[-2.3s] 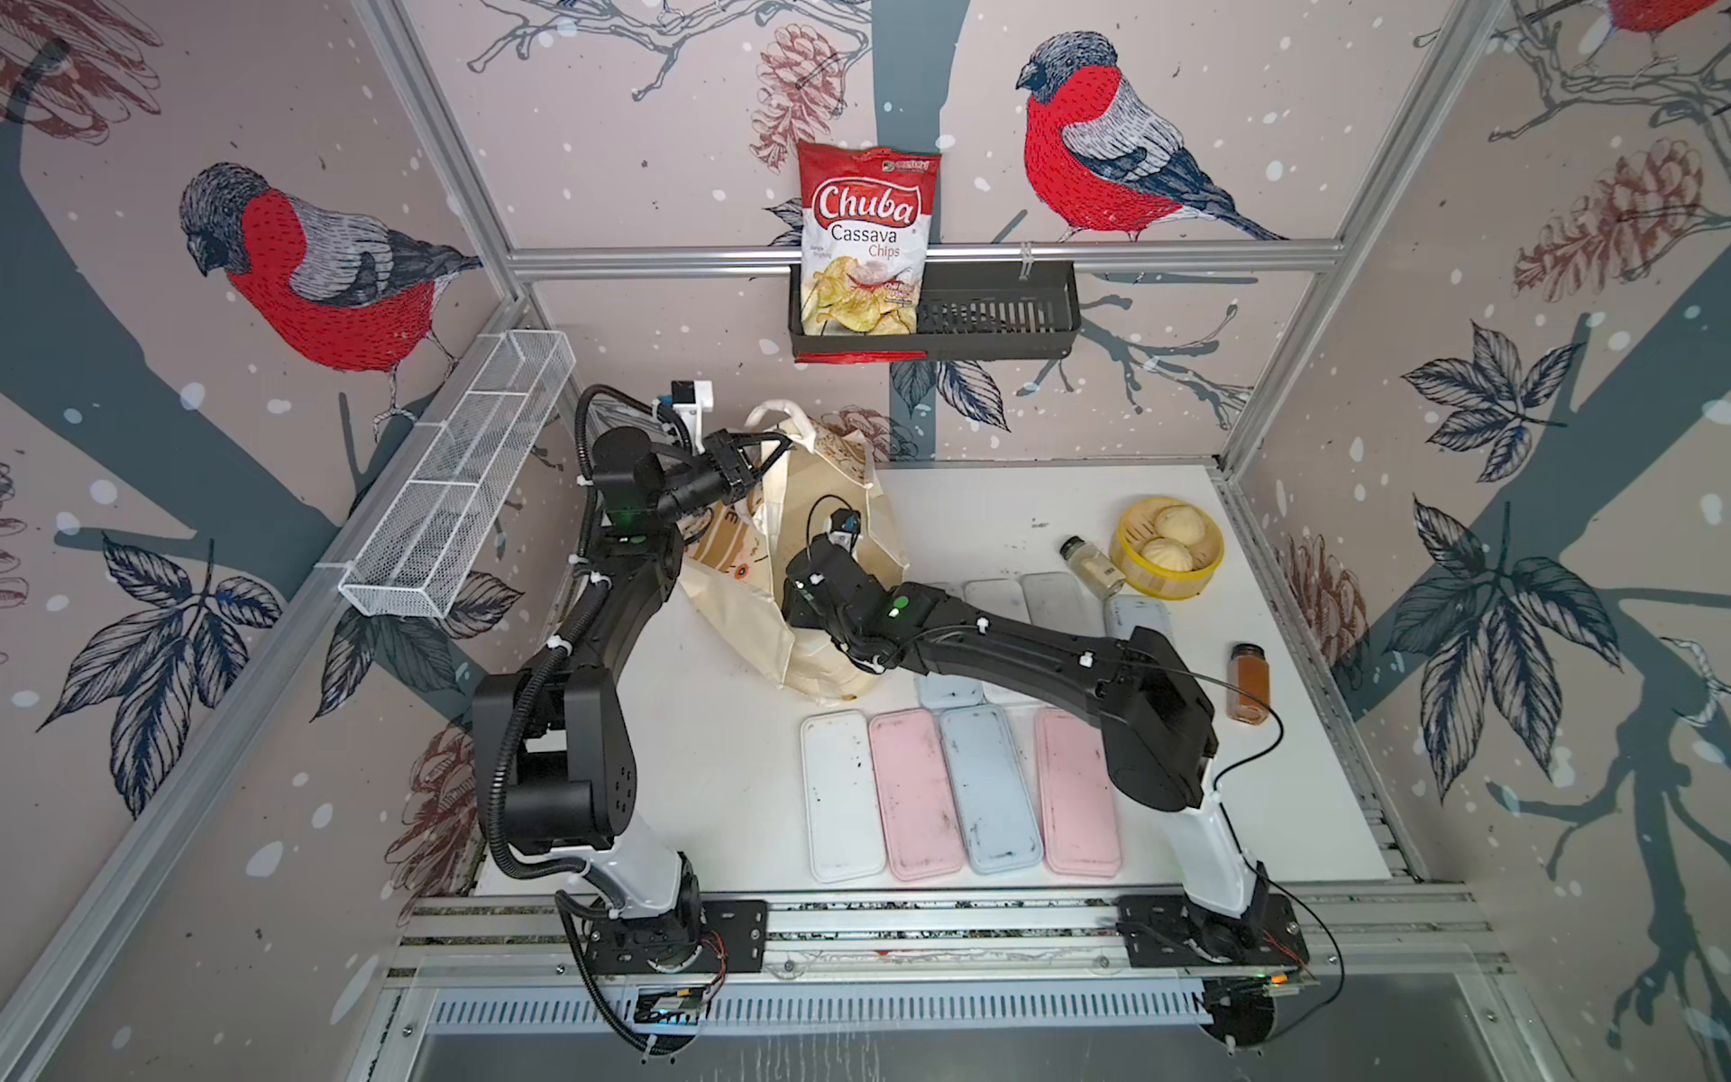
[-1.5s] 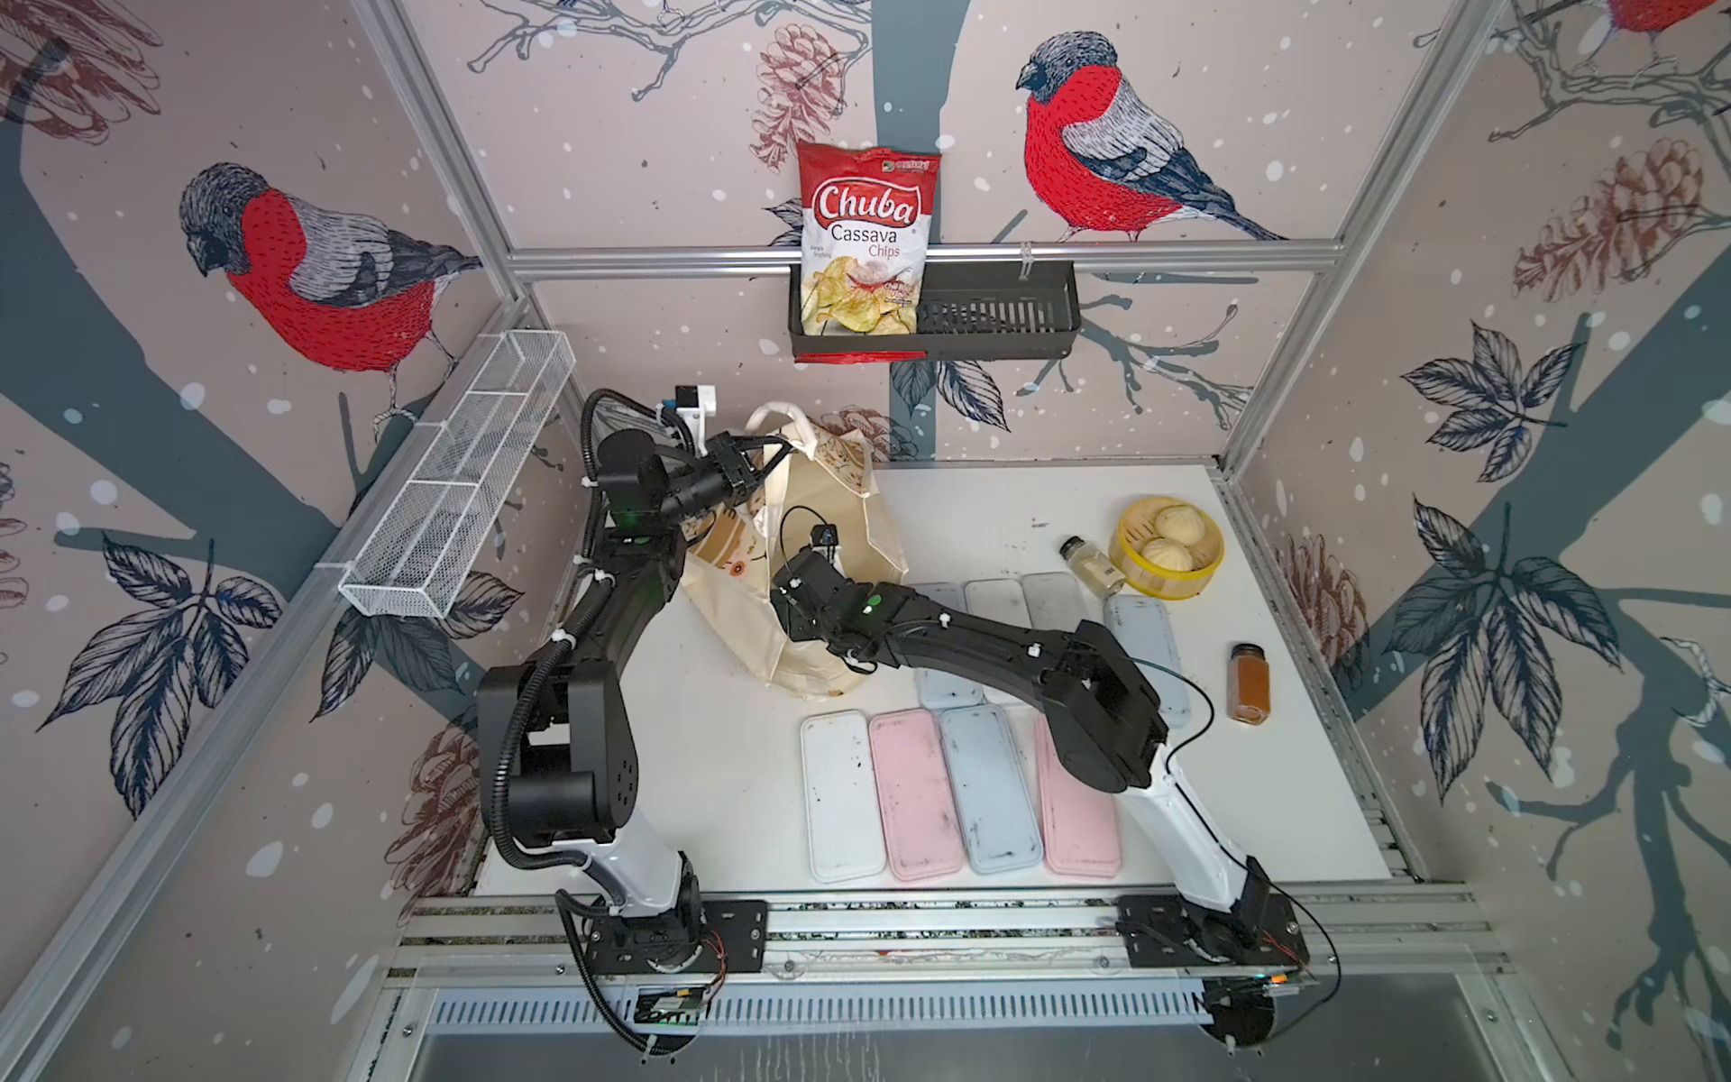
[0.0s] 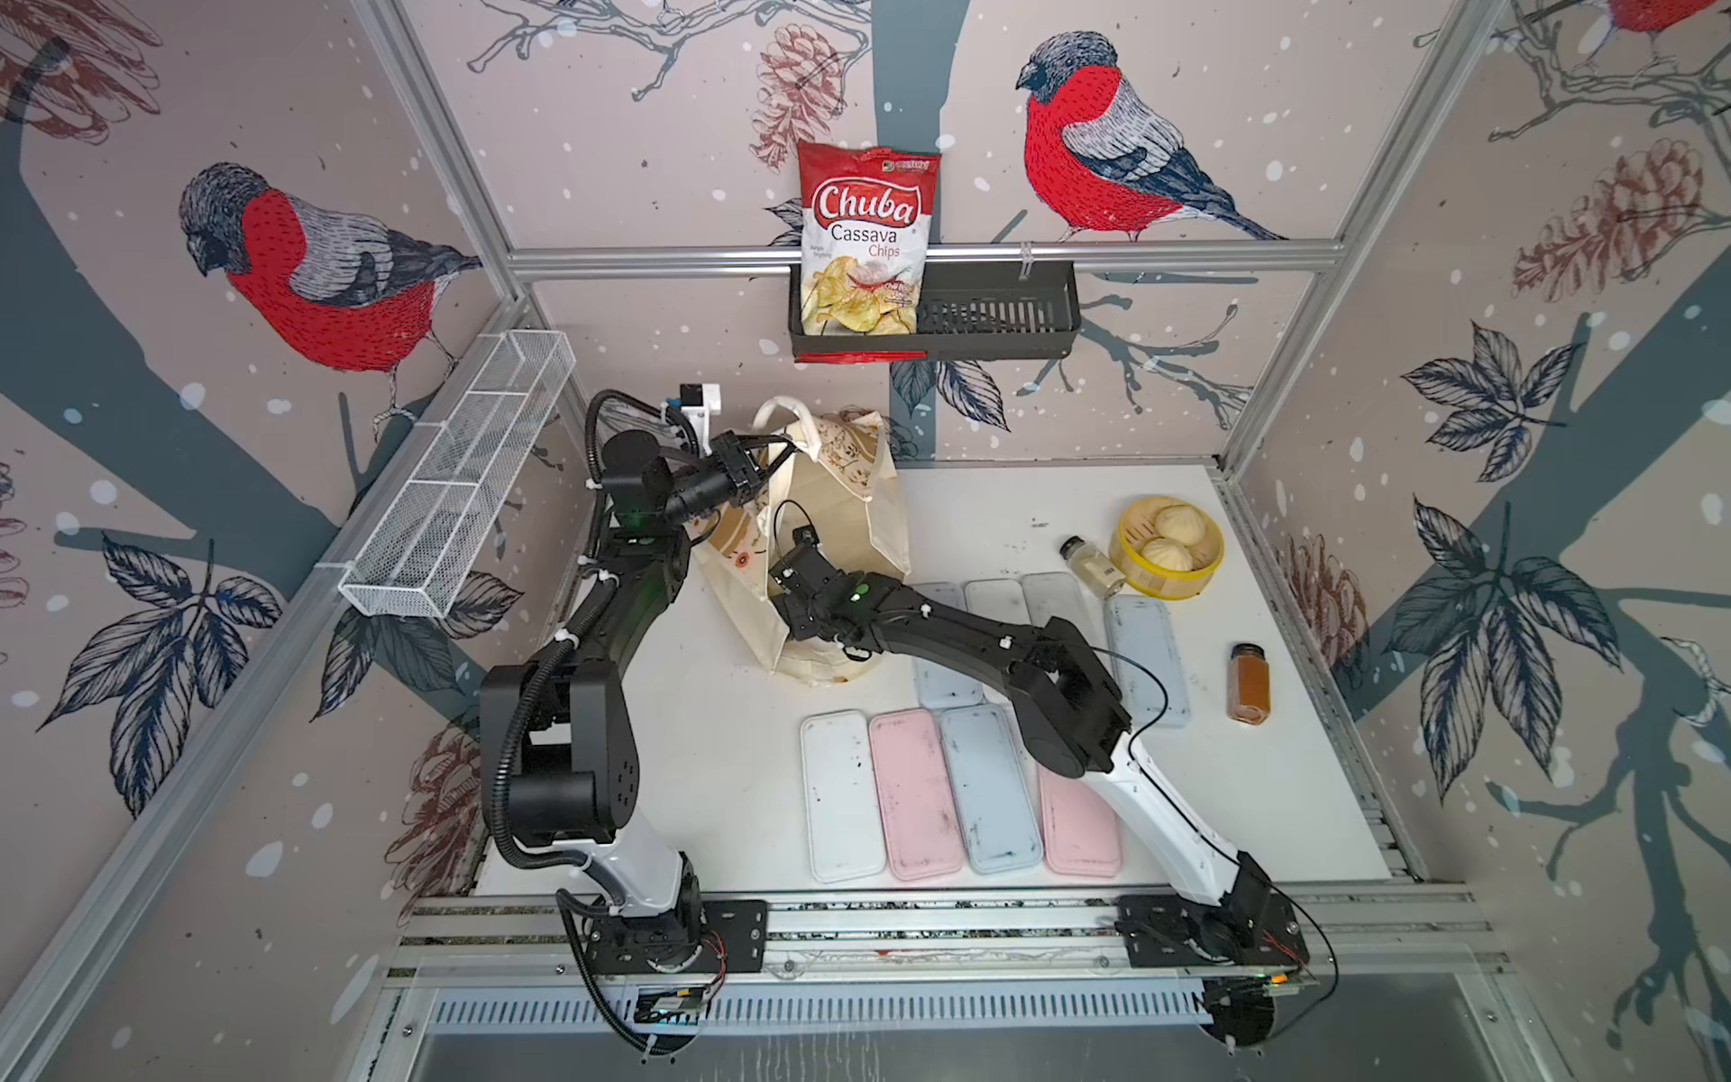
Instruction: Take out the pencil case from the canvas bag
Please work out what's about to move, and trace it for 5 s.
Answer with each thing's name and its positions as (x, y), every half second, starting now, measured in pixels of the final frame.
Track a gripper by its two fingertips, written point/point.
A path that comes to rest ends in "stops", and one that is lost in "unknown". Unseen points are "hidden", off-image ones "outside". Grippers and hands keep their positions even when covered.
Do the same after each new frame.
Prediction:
white pencil case: hidden hidden hidden hidden hidden hidden hidden hidden hidden (803, 573) (833, 621)
robot's right gripper: (782, 611)/(839, 593) (785, 616)/(840, 598) (786, 618)/(839, 598) (788, 616)/(839, 598) (789, 618)/(840, 599) (793, 624)/(844, 606) (794, 626)/(846, 609) (786, 628)/(840, 610) (794, 633)/(850, 618) (803, 629)/(861, 615) (829, 687)/(891, 668)

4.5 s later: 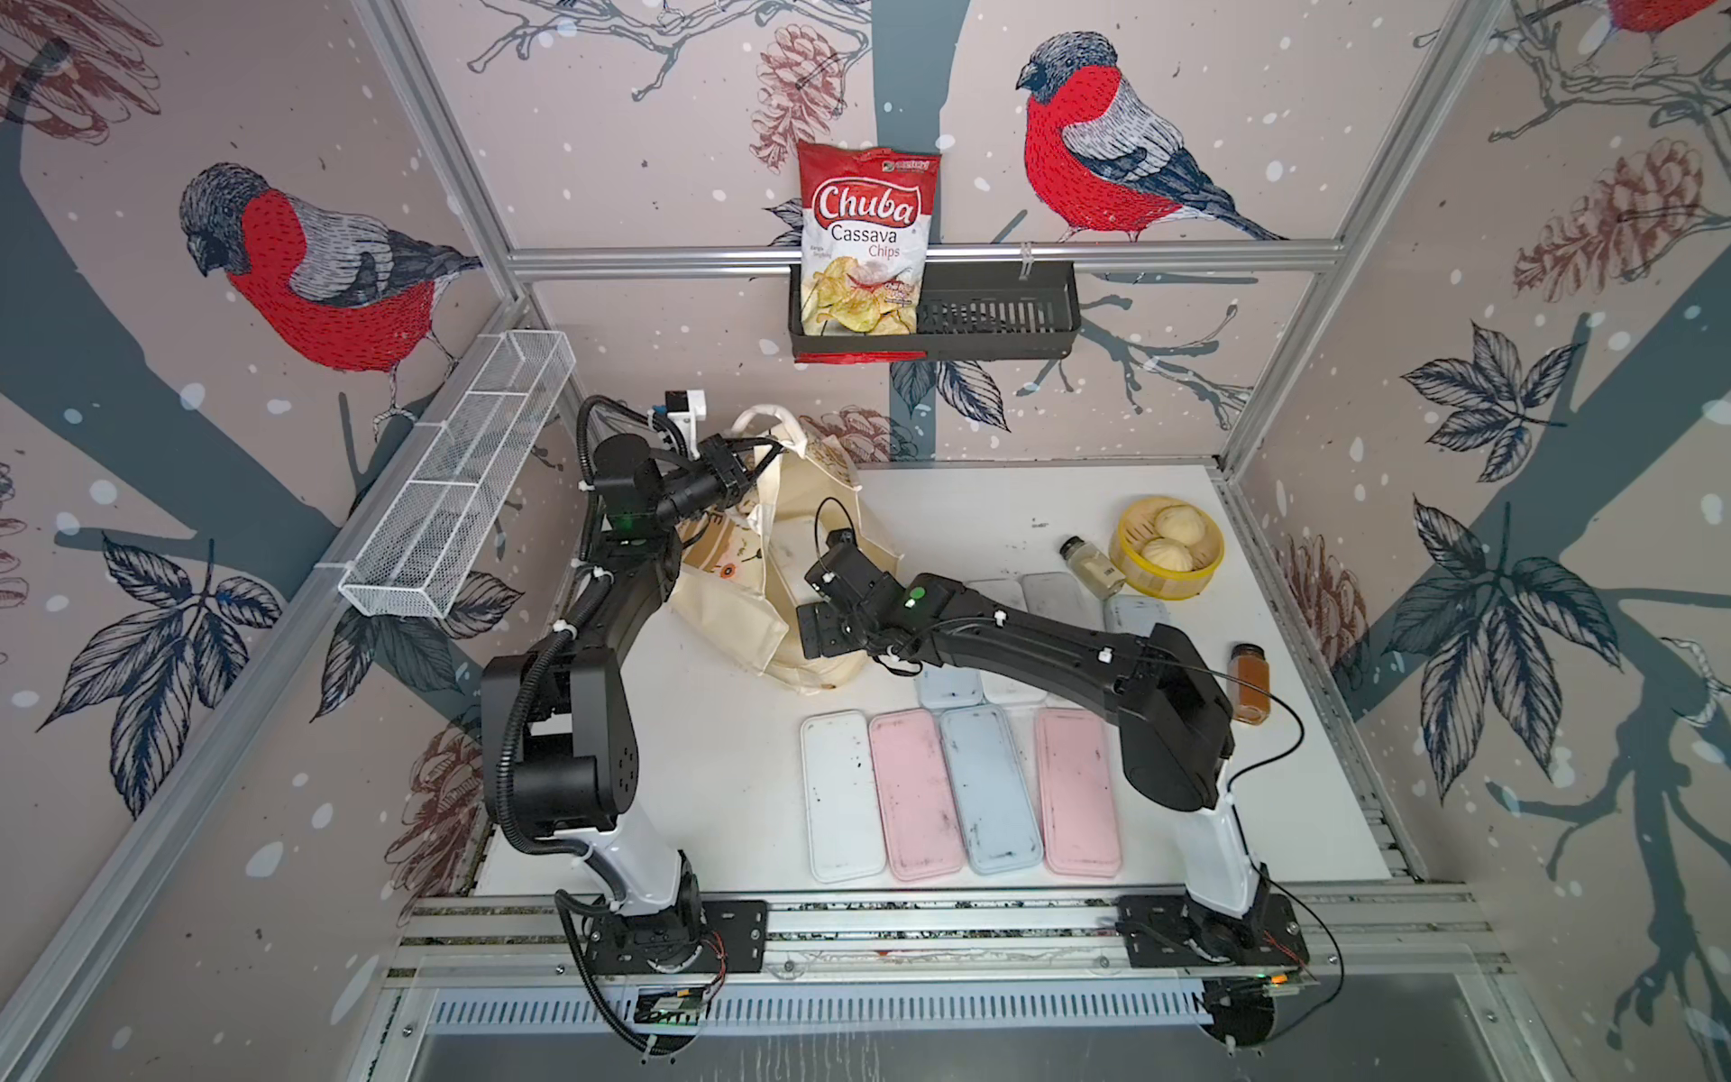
white pencil case: (803, 573) (833, 621) (901, 661) (982, 697) (1063, 732) (1144, 768) (1151, 773) (1154, 778) stops
robot's right gripper: (803, 629)/(861, 615) (829, 687)/(891, 668) (895, 734)/(959, 719) (1001, 759)/(1072, 767) (1076, 794)/(1151, 818) (1087, 796)/(1163, 819) (1102, 806)/(1180, 827) (1106, 806)/(1184, 824) (1107, 808)/(1184, 819) (1106, 807)/(1188, 817) (1100, 787)/(1181, 799)

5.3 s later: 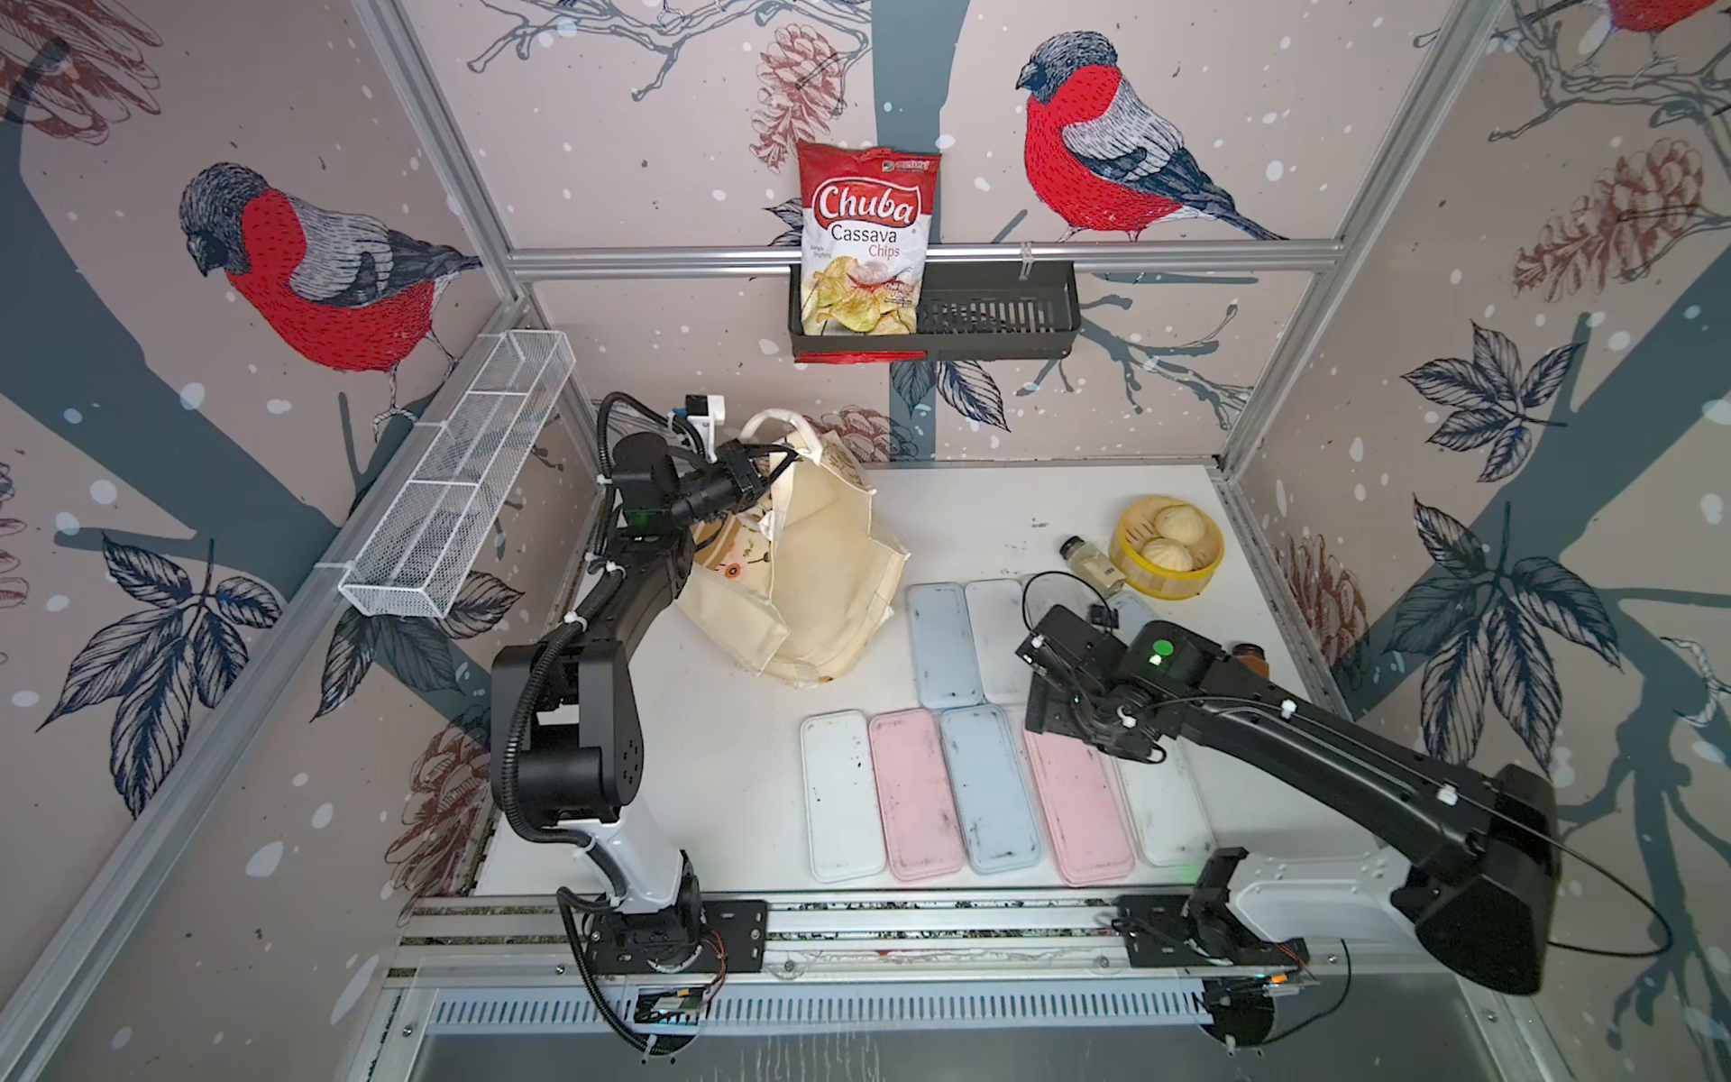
cream canvas tote bag: (792, 555) (787, 555) (785, 555) (781, 555) (785, 541) (795, 517) (801, 502) stops
robot's left gripper: (795, 449)/(795, 449) (792, 446)/(792, 446) (786, 445)/(786, 445) (783, 444)/(783, 444) (737, 432)/(739, 425) (691, 414)/(702, 404) (681, 418)/(696, 408) (635, 413)/(652, 403) (557, 498)/(603, 484) (634, 642)/(678, 627) (681, 651)/(728, 648)
robot's right gripper: (1032, 708)/(1100, 723) (867, 639)/(902, 645) (852, 649)/(877, 657) (837, 640)/(846, 643) (826, 602)/(826, 603) (822, 559)/(822, 559) (805, 541)/(830, 552) (809, 510)/(856, 519) (1047, 478)/(1109, 494) (1195, 628)/(1252, 658) (1153, 634)/(1213, 647)

